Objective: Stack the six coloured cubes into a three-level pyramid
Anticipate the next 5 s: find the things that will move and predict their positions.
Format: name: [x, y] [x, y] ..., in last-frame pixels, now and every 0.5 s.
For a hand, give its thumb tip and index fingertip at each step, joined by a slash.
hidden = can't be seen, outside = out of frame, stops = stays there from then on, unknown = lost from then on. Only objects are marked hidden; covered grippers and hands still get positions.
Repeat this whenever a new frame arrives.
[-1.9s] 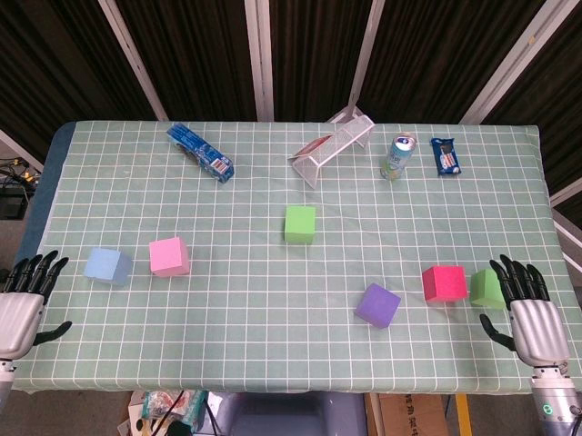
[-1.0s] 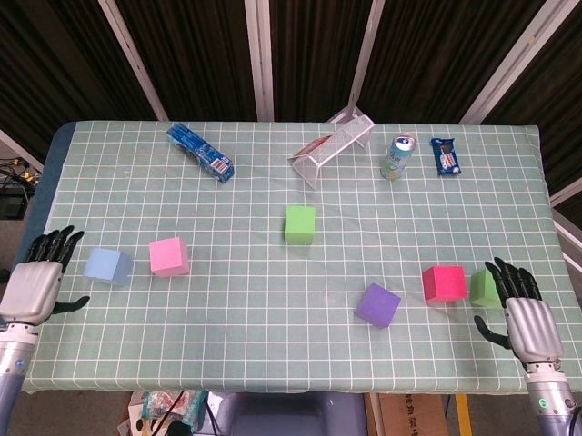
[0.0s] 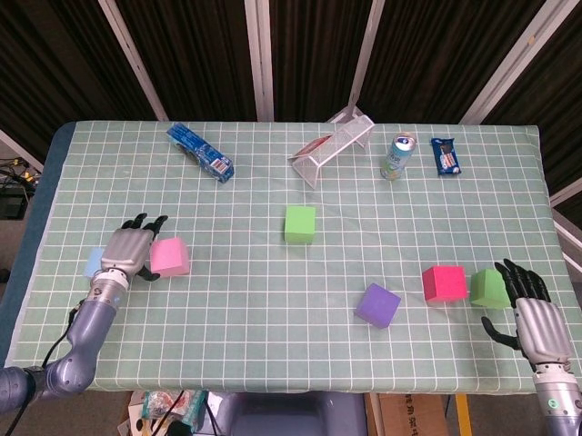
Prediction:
pink cube: [169, 257] [175, 254] [192, 242] [230, 222] [253, 226] [260, 221] [269, 223] [276, 225] stops
left robot hand: [159, 275]/[166, 217] [169, 270]/[175, 215] [188, 256]/[195, 204] [226, 235]/[238, 183] [250, 238]/[267, 191] [257, 233]/[275, 185] [266, 235]/[284, 189] [274, 238]/[289, 192] [272, 237]/[288, 191] [273, 237]/[289, 190] [270, 241]/[288, 190]

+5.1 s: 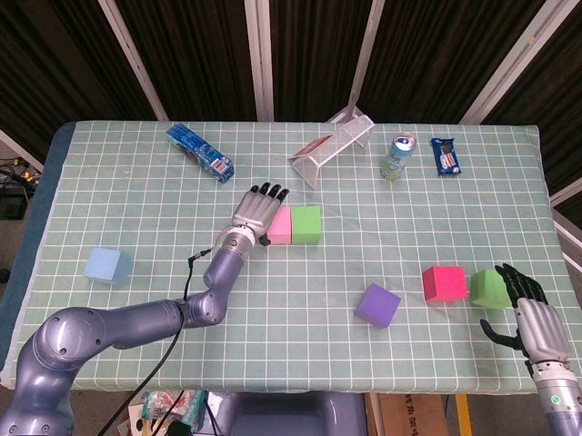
left robot hand: [269, 243]/[288, 190] [242, 237]/[260, 183] [240, 227]/[256, 176] [253, 227]/[270, 181] [258, 232]/[278, 184] [262, 232]/[281, 184] [250, 234]/[264, 184] [207, 244]/[213, 181] [133, 266]/[123, 197] [122, 267]/[108, 196] [125, 269]/[111, 197]
right robot hand: [481, 320]/[496, 266] [480, 320]/[495, 266] [480, 320]/[495, 266] [482, 320]/[497, 266] [483, 320]/[498, 266] [482, 321]/[497, 267] [481, 321]/[496, 267] [475, 322]/[490, 266] [445, 330]/[457, 269] [389, 340]/[391, 279] [359, 334]/[362, 274]

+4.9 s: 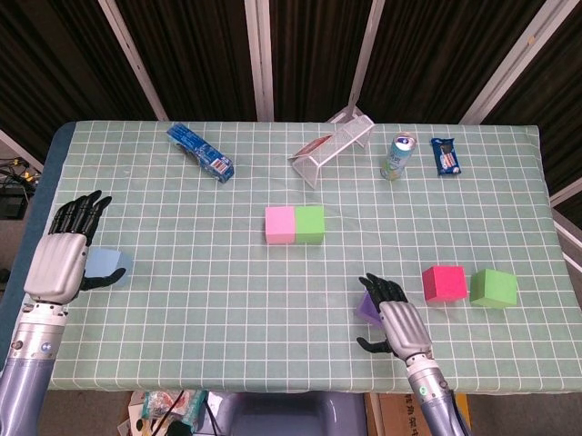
purple cube: [377, 305] [377, 305] [378, 305] [385, 295] [385, 294] [385, 263] [373, 233] [355, 219] [345, 227] [341, 224] [335, 224]
left robot hand: [125, 269]/[111, 197] [125, 268]/[110, 196] [126, 267]/[111, 195] [127, 268]/[112, 195] [128, 268]/[112, 195] [127, 267]/[111, 194] [124, 263]/[107, 192] [116, 259]/[99, 191] [114, 258]/[96, 191] [114, 257]/[96, 190] [111, 255]/[92, 187]
right robot hand: [357, 339]/[359, 278] [366, 317]/[373, 260] [368, 318]/[375, 261] [377, 310]/[387, 255] [377, 307]/[387, 252] [376, 277]/[382, 218] [368, 248]/[360, 192] [351, 232]/[338, 178] [341, 239]/[327, 188] [338, 236]/[324, 185] [333, 235]/[317, 185]

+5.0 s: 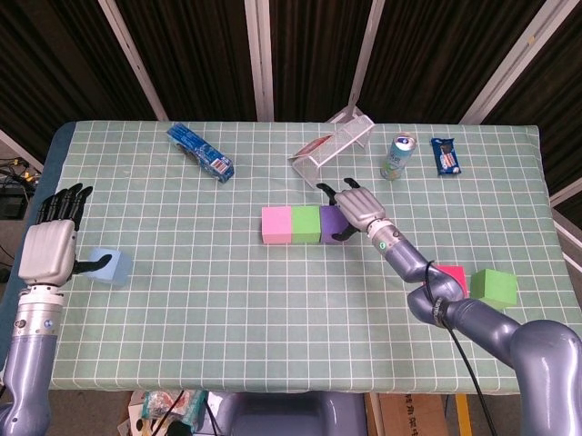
right robot hand: [333, 235]/[317, 185] [331, 235]/[316, 184] [330, 233]/[315, 183] [327, 235]/[311, 185] [327, 234]/[311, 186] [330, 236]/[314, 189] [333, 241]/[318, 192] [331, 242]/[318, 193] [330, 242]/[318, 194] [329, 243]/[317, 199] [328, 242]/[315, 199]

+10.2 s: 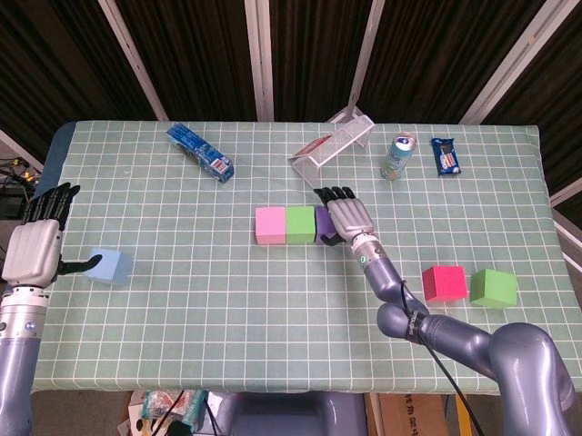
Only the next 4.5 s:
left robot hand: [101, 255]/[79, 186] [102, 256]/[80, 187] [103, 258]/[82, 188] [107, 261]/[86, 191] [109, 264]/[89, 194] [108, 265]/[88, 194] [107, 265]/[87, 194] [106, 265]/[86, 194] [106, 266]/[87, 195] [109, 268]/[91, 196]
right robot hand: [321, 237]/[314, 190] [322, 239]/[315, 193] [333, 240]/[328, 191] [360, 256]/[357, 206] [364, 271]/[360, 223] [359, 273]/[353, 225] [352, 274]/[347, 227] [349, 274]/[344, 227] [358, 269]/[354, 221] [384, 275]/[381, 223]

